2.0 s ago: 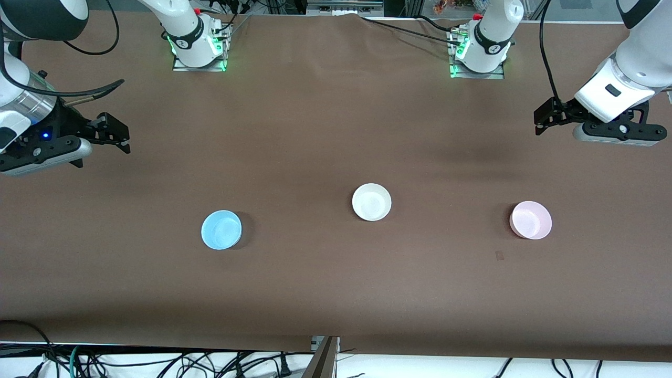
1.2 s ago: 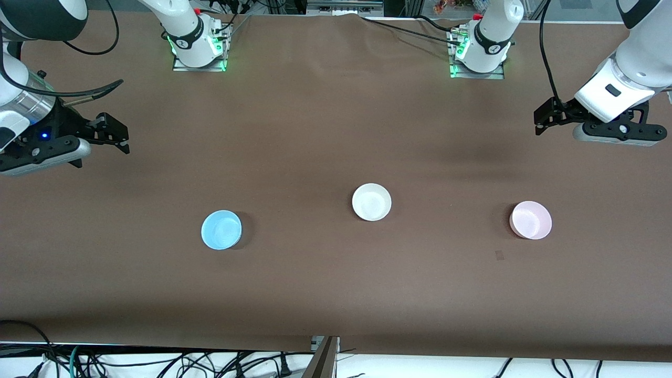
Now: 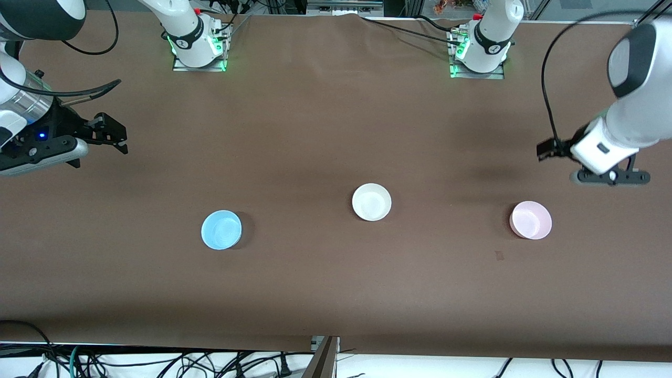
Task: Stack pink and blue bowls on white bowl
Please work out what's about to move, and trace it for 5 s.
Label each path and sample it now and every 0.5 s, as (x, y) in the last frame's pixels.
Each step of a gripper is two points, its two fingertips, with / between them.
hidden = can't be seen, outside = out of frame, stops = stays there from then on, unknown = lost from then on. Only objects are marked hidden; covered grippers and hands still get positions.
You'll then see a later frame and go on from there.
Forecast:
pink bowl: (530, 220) (530, 220) (530, 220) (530, 220) (529, 220) (507, 213) (470, 201) (433, 189) (400, 190) (370, 193) (369, 199)
robot's left gripper: (541, 157)/(579, 158) (542, 202)/(577, 205) (543, 225)/(575, 231) (535, 227)/(565, 236) (535, 220)/(555, 227) (542, 223)/(543, 224) (533, 222)/(533, 223) (462, 200)/(463, 201) (384, 186)/(385, 186) (386, 198)/(387, 198) (384, 204)/(385, 205)
robot's right gripper: (80, 164)/(124, 151) (80, 164)/(123, 151) (80, 164)/(123, 151) (80, 164)/(123, 151) (80, 164)/(123, 151) (80, 164)/(123, 151) (80, 164)/(123, 152) (86, 169)/(128, 156) (99, 181)/(138, 169) (114, 189)/(150, 179) (126, 195)/(160, 184)

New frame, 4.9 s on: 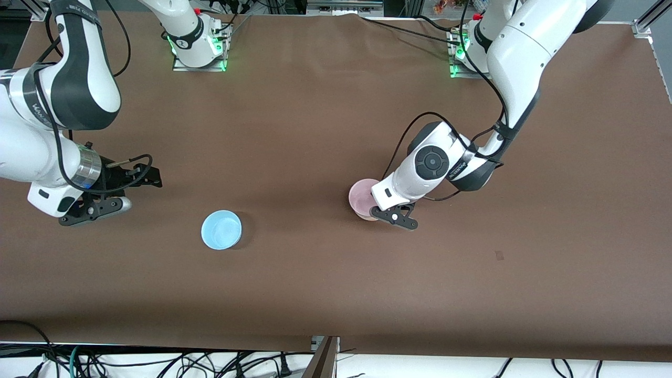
blue bowl: (222, 230) (222, 230) (222, 230) (222, 230) (224, 229) (241, 226) (277, 219) (313, 212) (372, 192) stops
robot's left gripper: (384, 204)/(385, 204) (386, 205)/(387, 206) (383, 204)/(389, 207) (382, 198)/(407, 208) (424, 189)/(460, 198) (500, 171)/(543, 173) (526, 157)/(567, 159) (529, 147)/(569, 151) (540, 138)/(581, 142) (540, 139)/(581, 143) (541, 144)/(582, 148)
robot's right gripper: (125, 194)/(159, 184) (147, 203)/(177, 198) (170, 222)/(200, 217) (179, 238)/(208, 233) (197, 234)/(213, 232) (208, 234)/(209, 234) (226, 236)/(227, 236) (284, 209)/(285, 209) (355, 189)/(356, 189) stops

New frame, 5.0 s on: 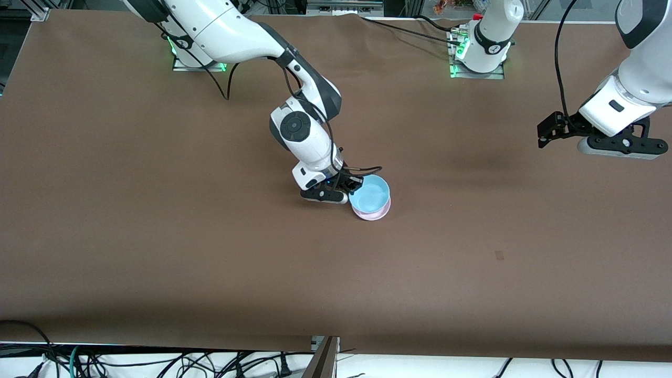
robot's right gripper: (351, 192)/(352, 192) (350, 193)/(351, 193) (352, 195)/(353, 195) (348, 195)/(359, 197) (338, 198)/(364, 204) (292, 188)/(322, 198) (223, 162)/(258, 173) (164, 145)/(202, 152) (137, 149)/(172, 161) (126, 142)/(160, 153) (128, 145)/(162, 154)

